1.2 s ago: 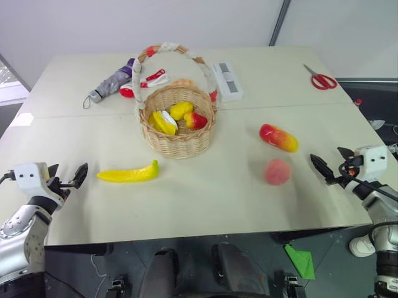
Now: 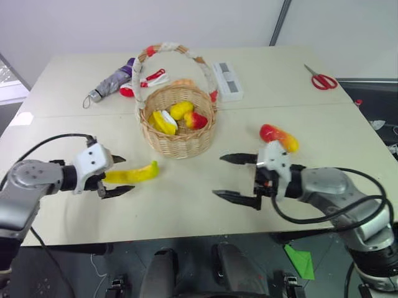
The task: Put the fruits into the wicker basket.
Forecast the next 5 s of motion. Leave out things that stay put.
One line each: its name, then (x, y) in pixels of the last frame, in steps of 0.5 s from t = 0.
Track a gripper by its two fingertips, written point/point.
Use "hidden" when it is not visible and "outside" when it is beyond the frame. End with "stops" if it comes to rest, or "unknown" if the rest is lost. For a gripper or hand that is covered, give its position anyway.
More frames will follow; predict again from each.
yellow banana: (131, 174) (133, 167) (155, 134) (189, 111) (196, 127) (195, 127) (196, 127) hidden (196, 127) stops
red and yellow mango: (279, 138) (279, 138) (279, 138) (279, 138) (279, 138) (279, 137) (278, 134) (201, 122) (180, 121) (178, 126) (177, 130)
left gripper: (135, 186)/(126, 160) (139, 179)/(133, 161) (160, 144)/(152, 132) (189, 110)/(178, 91) (206, 133)/(194, 104) (225, 174)/(216, 144) (222, 174)/(212, 145) (181, 153)/(165, 131) (175, 154)/(157, 133) (200, 167)/(186, 143) (216, 176)/(204, 150)
right gripper: (212, 191)/(220, 158) (203, 195)/(211, 163) (200, 190)/(209, 158) (218, 172)/(231, 145) (259, 153)/(279, 133) (272, 144)/(292, 127) (267, 138)/(282, 125) (194, 130)/(204, 111) (167, 118)/(178, 89) (219, 147)/(235, 124) (260, 173)/(280, 158)

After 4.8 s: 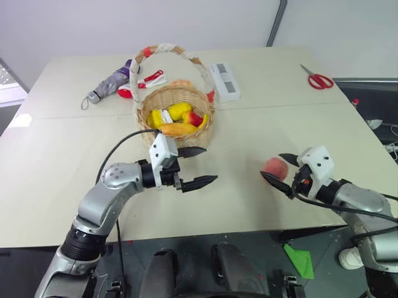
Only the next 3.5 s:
yellow banana: (196, 127) (196, 127) hidden hidden (196, 127) (200, 125) (265, 123) (306, 123)
red and yellow mango: (177, 130) (177, 130) (177, 130) (177, 130) (177, 130) (182, 126) (242, 119) (281, 115)
pink peach: (275, 171) (275, 172) (173, 106) (177, 100) (177, 115) (185, 114) (251, 112) (293, 111)
wicker basket: (178, 115) (178, 115) (178, 115) (178, 115) (178, 115) (183, 111) (253, 107) (297, 105)
left gripper: (218, 176)/(207, 150) (211, 176)/(199, 151) (180, 161)/(163, 143) (182, 162)/(164, 144) (187, 153)/(169, 136) (185, 152)/(166, 135) (201, 149)/(184, 131) (210, 148)/(193, 128)
right gripper: (260, 171)/(279, 155) (261, 176)/(282, 163) (159, 116)/(180, 93) (162, 114)/(180, 87) (198, 104)/(222, 90) (213, 97)/(221, 96) (283, 101)/(291, 105) (333, 104)/(340, 112)

